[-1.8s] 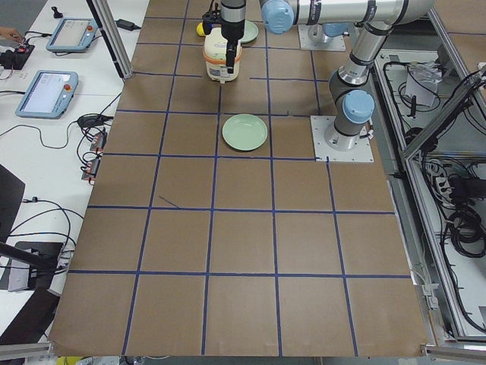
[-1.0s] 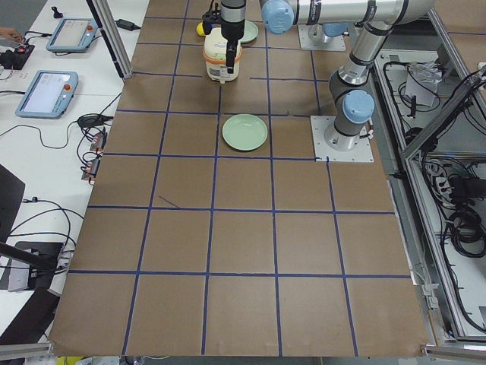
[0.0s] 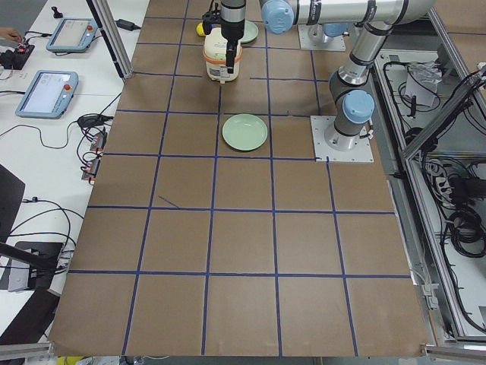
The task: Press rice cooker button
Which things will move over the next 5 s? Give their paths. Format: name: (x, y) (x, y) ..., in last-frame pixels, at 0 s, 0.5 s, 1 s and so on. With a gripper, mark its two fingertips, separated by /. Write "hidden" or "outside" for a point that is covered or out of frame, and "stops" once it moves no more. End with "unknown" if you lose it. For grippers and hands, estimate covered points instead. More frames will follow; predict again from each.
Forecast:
robot's right gripper: outside outside outside outside outside outside outside outside (225, 10)/(225, 8) (220, 18)/(220, 17) (217, 26)/(217, 25)

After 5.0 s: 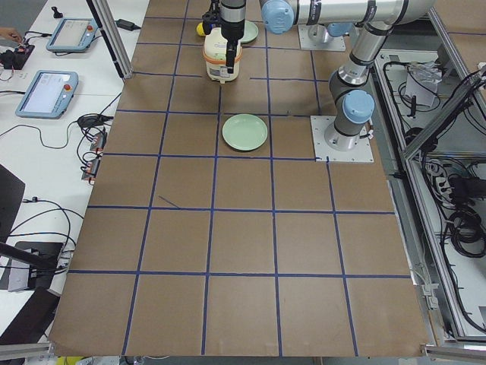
robot's right gripper: (217, 26)/(217, 25) (218, 28)/(218, 27) (219, 29)/(219, 28) (219, 30)/(219, 29) (219, 30)/(219, 29) (220, 30)/(220, 30) (220, 31)/(220, 30) (219, 28)/(219, 27) (220, 18)/(221, 12) outside outside

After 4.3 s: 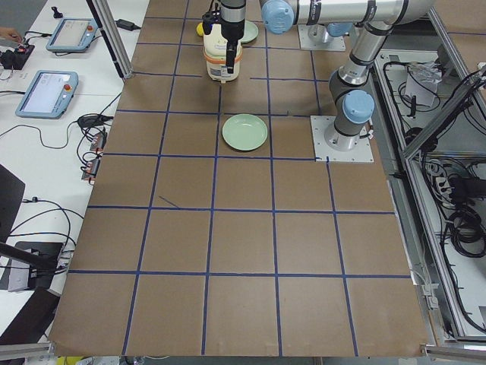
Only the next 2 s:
robot's right gripper: (222, 2)/outside outside stops

